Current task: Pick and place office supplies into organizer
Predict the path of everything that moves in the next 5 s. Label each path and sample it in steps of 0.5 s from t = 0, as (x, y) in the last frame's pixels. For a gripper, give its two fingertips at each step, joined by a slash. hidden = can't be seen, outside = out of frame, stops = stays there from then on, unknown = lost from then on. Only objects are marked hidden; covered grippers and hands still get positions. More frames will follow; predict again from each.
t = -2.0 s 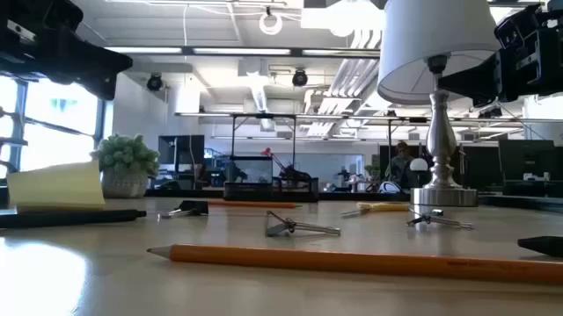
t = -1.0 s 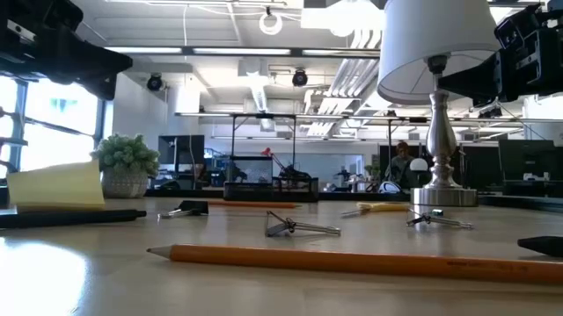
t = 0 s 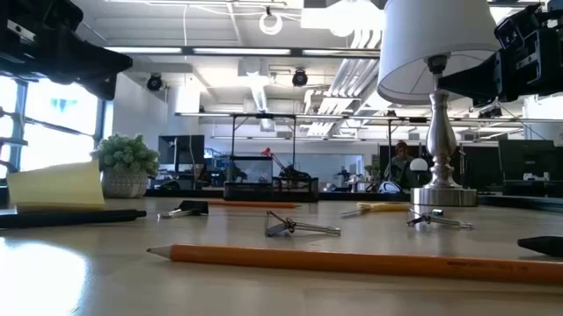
robot's left gripper: (132, 64)/(131, 64) (132, 64)/(131, 63) (132, 64)/(131, 63) (132, 64)/(131, 63) (132, 64)/(131, 63) (132, 57)/(132, 57) (134, 36)/(133, 36) (140, 35)/(136, 31) (166, 48)/(153, 32) (177, 54)/(166, 40) (203, 70)/(195, 56)
robot's right gripper: (437, 84)/(437, 84) (437, 84)/(437, 84) (437, 84)/(437, 84) (437, 84)/(437, 84) (437, 84)/(437, 84) (437, 84)/(437, 84) (437, 84)/(437, 84) (435, 80)/(435, 80) (431, 76)/(430, 77) (413, 75)/(406, 89) (401, 122)/(393, 133)

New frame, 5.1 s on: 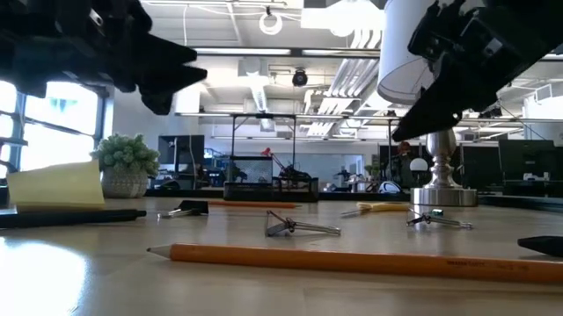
silver binder clip: (437, 220) (437, 220) (437, 220) (436, 220) (390, 176) (334, 128) (287, 98) (251, 126) (250, 147) (252, 147) hidden
robot's left gripper: (211, 80)/(204, 66) (217, 84)/(211, 72) (217, 85)/(211, 75) (218, 86)/(212, 76) (218, 86)/(212, 76) (218, 73)/(212, 62) (202, 11)/outside outside outside outside outside
robot's right gripper: (403, 133)/(395, 144) (414, 207)/(404, 206) (420, 221)/(414, 219) (420, 220)/(414, 219) (398, 199)/(394, 200) (312, 124)/(316, 124) (275, 93)/(280, 95) (243, 123)/(249, 122) (244, 143)/(250, 140) (245, 144)/(251, 143) (245, 148)/(254, 146)

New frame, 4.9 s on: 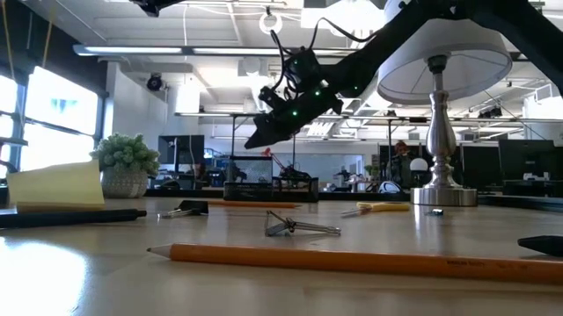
robot's left gripper: outside (203, 3)/outside (200, 33)/(199, 26) (195, 53)/(195, 46) (188, 65)/(187, 56) (185, 69)/(184, 60) (195, 76)/(197, 67) (219, 136)/(229, 127) (201, 163)/(214, 160) (178, 181)/(193, 183) (182, 179)/(215, 180)
robot's right gripper: (245, 146)/(253, 144) (258, 152)/(262, 154) (308, 180)/(309, 183) (294, 175)/(294, 177) (262, 155)/(264, 158) (315, 174)/(316, 174) (356, 126)/(354, 130) (355, 127)/(355, 126) (358, 135)/(357, 132) (363, 141)/(362, 140) (362, 140)/(361, 139)

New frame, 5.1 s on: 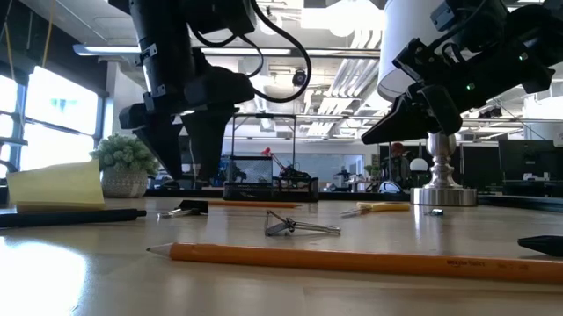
black binder clip: (187, 209) (187, 209) (187, 209) (187, 209) (187, 209) (218, 193) (233, 173) (240, 173) (247, 174) (253, 177) (253, 188)
robot's left gripper: (182, 179)/(215, 180) (186, 199)/(212, 202) (181, 206)/(207, 210) (181, 214)/(204, 220) (189, 215)/(202, 219) (224, 184)/(228, 190) (234, 144)/(233, 154) (252, 143)/(250, 152) (249, 151)/(248, 159) (254, 149)/(252, 157) (253, 146)/(250, 160)

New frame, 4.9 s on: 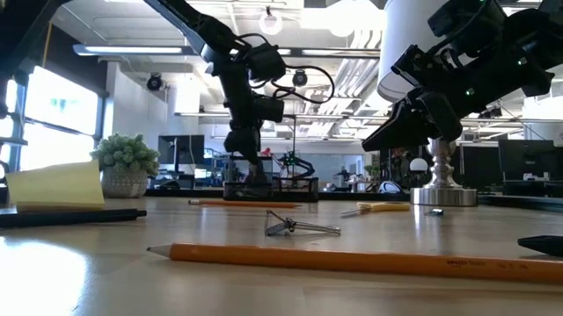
robot's left gripper: (254, 147)/(251, 160) (243, 141)/(244, 153) (241, 126)/(243, 127) (258, 104)/(259, 103) (272, 78)/(273, 77) (269, 87)/(269, 85) (262, 98)/(264, 94) (260, 102)/(262, 98) stops
robot's right gripper: (363, 148)/(362, 146) (363, 147)/(362, 145) (369, 158)/(368, 155) (401, 186)/(396, 184) (426, 169)/(417, 169) (443, 201)/(430, 199) (443, 211)/(431, 208) (441, 210)/(429, 208) (442, 210)/(429, 208) (444, 214)/(432, 212) (444, 218)/(435, 217)

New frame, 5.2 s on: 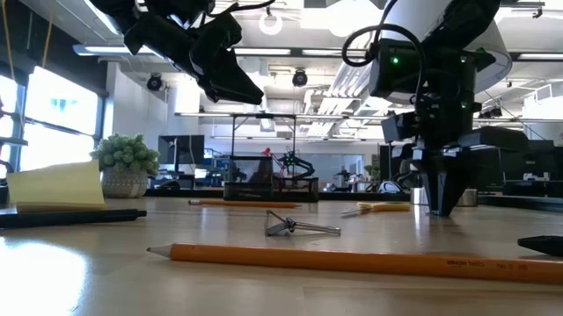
small blue binder clip: (437, 212) (390, 170) (362, 107) (335, 86) (308, 66) stops
robot's left gripper: (260, 103)/(261, 99) (267, 90)/(265, 87) (284, 40)/(276, 45) (306, 56)/(299, 71) (308, 55)/(301, 69) (305, 65)/(301, 73) (303, 68)/(303, 69) (302, 70)/(299, 77) (308, 54)/(302, 68) (302, 70)/(302, 70) (301, 73)/(301, 73)
robot's right gripper: (443, 218)/(438, 217) (390, 165)/(386, 166) (363, 100)/(358, 107) (327, 66)/(322, 75) (314, 61)/(310, 68) stops

